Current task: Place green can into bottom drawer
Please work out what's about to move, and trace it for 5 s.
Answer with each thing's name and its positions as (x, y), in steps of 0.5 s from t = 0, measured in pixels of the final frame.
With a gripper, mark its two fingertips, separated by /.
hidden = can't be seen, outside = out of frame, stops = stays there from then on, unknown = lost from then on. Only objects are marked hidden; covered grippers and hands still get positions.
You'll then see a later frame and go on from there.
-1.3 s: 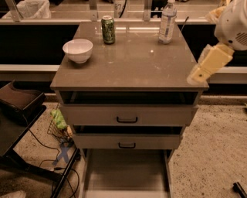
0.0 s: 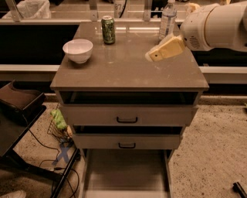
robot gripper: (147, 57)/(187, 5) (136, 50)/(176, 5) (122, 38)/(159, 3) (114, 34)/(150, 5) (108, 31)/(142, 9) (104, 30)/(137, 13) (103, 29)/(136, 12) (98, 31)/(129, 18) (98, 30)/(120, 21) (101, 28)/(115, 23) (101, 27)/(113, 23)

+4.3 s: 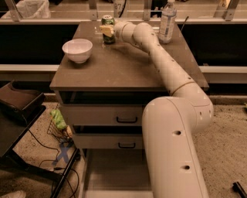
green can: (108, 30) (108, 30) (111, 23) (115, 13) (118, 3) (140, 26) (162, 49) (165, 74) (176, 77) (167, 97) (162, 125)
robot gripper: (100, 28)/(115, 22) (101, 28)/(114, 23) (103, 21)/(115, 17) (106, 11)/(119, 9) (109, 0)/(123, 0) (130, 25)/(142, 19) (151, 49)/(162, 37) (154, 73)/(165, 62) (164, 75)/(176, 65) (158, 98)/(168, 86) (155, 128)/(162, 114)

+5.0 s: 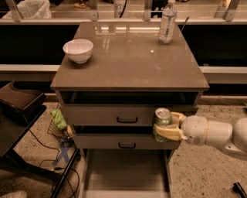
green can: (162, 125) (165, 135) (166, 139) (157, 147) (148, 160) (144, 166) (139, 171) (138, 173) (135, 178) (132, 181) (129, 180)
robot gripper: (155, 128)/(162, 114) (158, 139)/(166, 123) (159, 143)/(167, 126) (152, 154)/(157, 136) (144, 169)/(146, 149) (139, 174)/(141, 156) (135, 179)/(137, 163) (134, 180)/(136, 165) (131, 185)/(133, 170) (128, 187)/(130, 173) (125, 184)/(127, 171)

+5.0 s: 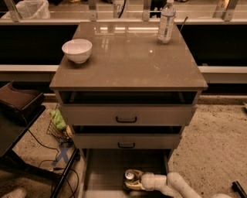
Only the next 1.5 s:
green can: (129, 180) (129, 180) (129, 184) (128, 188)
robot gripper: (125, 184)/(127, 171) (125, 184)/(127, 171) (125, 189)/(127, 171) (125, 193)/(126, 171)

